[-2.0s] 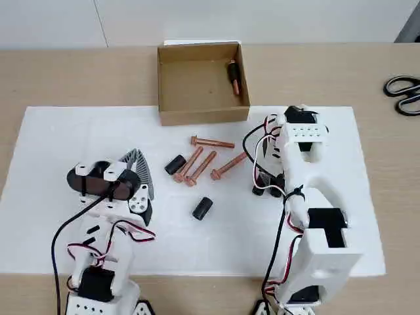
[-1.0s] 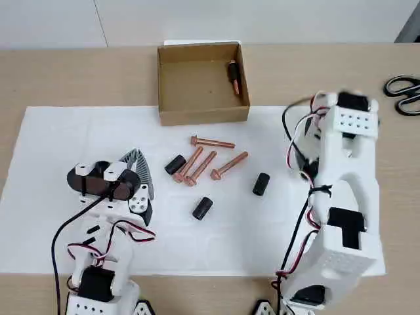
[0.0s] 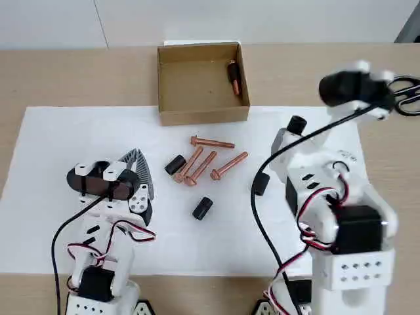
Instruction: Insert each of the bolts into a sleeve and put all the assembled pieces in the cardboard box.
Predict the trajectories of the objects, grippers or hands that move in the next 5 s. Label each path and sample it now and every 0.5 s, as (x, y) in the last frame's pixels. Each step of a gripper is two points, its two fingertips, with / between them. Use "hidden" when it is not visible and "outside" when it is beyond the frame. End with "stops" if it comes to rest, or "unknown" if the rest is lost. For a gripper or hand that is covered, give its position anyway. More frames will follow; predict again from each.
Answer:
copper bolt: (229, 166) (229, 166) (229, 166) (229, 166) (229, 166) (229, 166) (229, 166) (229, 166) hidden (223, 140) (167, 160)
left gripper: (135, 149)/(138, 150) (136, 154)/(140, 155) (153, 159)/(157, 160) (191, 158)/(198, 160) (207, 154)/(219, 163) (214, 153)/(227, 166) (220, 156)/(231, 171) (223, 160)/(231, 175) (226, 164)/(232, 173) (219, 143)/(222, 152) (156, 156)/(156, 165)
right gripper: (283, 129)/(303, 134) (272, 151)/(289, 152) (305, 162)/(321, 165) (311, 168)/(327, 170) stops

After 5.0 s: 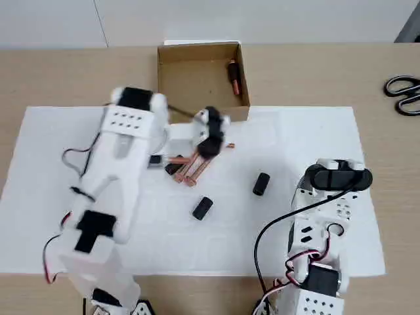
copper bolt: (167, 160) (142, 182) (146, 180) stops
left gripper: (156, 156)/(156, 165) (131, 178)/(131, 186) (135, 176)/(135, 184) (135, 172)/(135, 183) (136, 167)/(140, 178) (138, 161)/(149, 167) (140, 158)/(158, 156) (136, 173)/(151, 162) (135, 183)/(144, 174) (135, 185)/(144, 175) (137, 182)/(144, 174)

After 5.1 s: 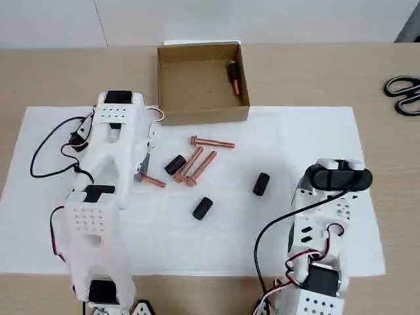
black sleeve: hidden (268, 167) (252, 149) (233, 153) (229, 150) (218, 161) (218, 159) (232, 151) (237, 147) (237, 146) (232, 148)
copper bolt: (146, 178) (142, 136) (163, 123) (170, 115) (161, 124) (189, 122) (211, 123) (223, 127) (226, 128) (224, 125) (224, 124)
left gripper: (137, 181)/(144, 173) (131, 138)/(140, 130) (154, 125)/(163, 119) (163, 113)/(177, 105) (153, 121)/(171, 116) (180, 117)/(198, 115) (200, 116)/(217, 116) (215, 122)/(231, 124) (219, 122)/(235, 125) (217, 119)/(234, 122) (215, 117)/(234, 119)
right gripper: (310, 170)/(325, 173) (261, 171)/(276, 167) (243, 151)/(260, 146) (226, 154)/(241, 147) (221, 152)/(237, 143) (211, 163)/(225, 155) (211, 161)/(224, 152) (224, 152)/(238, 143) (229, 148)/(243, 139) (228, 147)/(243, 138) (224, 148)/(239, 140)

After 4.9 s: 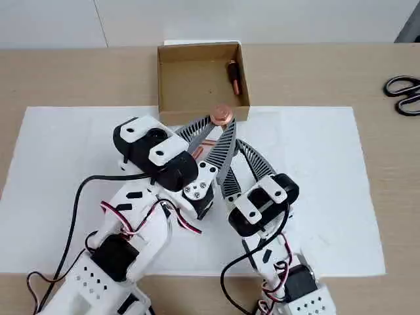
black sleeve: (232, 148) (232, 148) hidden hidden (231, 148) (235, 146) (277, 138) hidden hidden hidden hidden
copper bolt: (224, 123) (224, 129) (229, 141) (229, 143) (230, 145) (234, 143) (276, 136) hidden hidden hidden hidden
left gripper: (215, 116)/(234, 118) (216, 121)/(234, 123) (222, 131)/(240, 136) (203, 119)/(229, 128) (183, 107)/(219, 121) (144, 82)/(156, 87) (126, 117)/(130, 118) (126, 129)/(130, 130) (129, 131)/(133, 132) stops
right gripper: (224, 148)/(239, 140) (224, 148)/(239, 140) (227, 148)/(241, 139) (225, 149)/(240, 139) (223, 149)/(239, 140) (226, 149)/(242, 139) (268, 137)/(286, 131) (260, 114)/(277, 109) (238, 88)/(253, 84) (219, 68)/(233, 65) (213, 73)/(228, 69)

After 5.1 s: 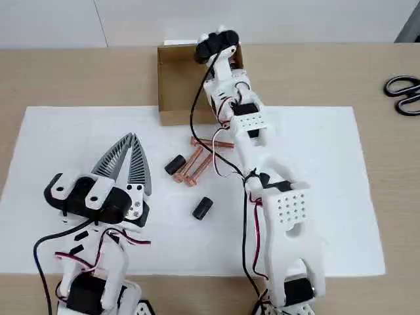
left gripper: (131, 133)/(135, 134) (131, 133)/(135, 134) (131, 133)/(135, 134) (131, 133)/(135, 134) (131, 133)/(135, 134) (131, 133)/(135, 134) (131, 133)/(135, 134) (131, 133)/(135, 134) (140, 141)/(145, 142) (144, 157)/(148, 158) (143, 163)/(148, 165)
right gripper: (212, 73)/(226, 70) (211, 77)/(227, 73) (208, 70)/(231, 64) (204, 52)/(239, 40) (210, 30)/(252, 17) (224, 43)/(260, 32) (232, 92)/(254, 85) (224, 140)/(245, 135) (256, 146)/(278, 146) (258, 154)/(279, 157) (252, 162)/(276, 167)

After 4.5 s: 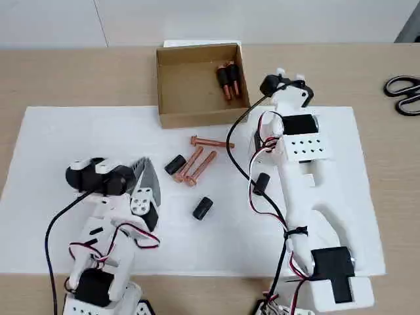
black sleeve: (261, 184) (261, 184) (261, 184) (261, 184) (266, 184) (271, 176) (274, 163) (276, 151) (290, 164) hidden hidden
left gripper: (144, 157)/(148, 158) (143, 163)/(148, 165) (143, 170)/(147, 171) (143, 173)/(147, 174) (143, 173)/(147, 174) (148, 173)/(152, 174) (155, 174)/(160, 175) (163, 174)/(168, 176) (172, 148)/(180, 149) (180, 135)/(192, 129) (187, 142)/(199, 129)
right gripper: (258, 154)/(279, 157) (252, 162)/(276, 167) (246, 171)/(272, 176) (245, 177)/(271, 183) (256, 180)/(274, 185) (263, 173)/(279, 177) (265, 161)/(282, 163) (266, 148)/(285, 149) (281, 160)/(299, 161) (286, 174)/(303, 175) (286, 179)/(304, 179)

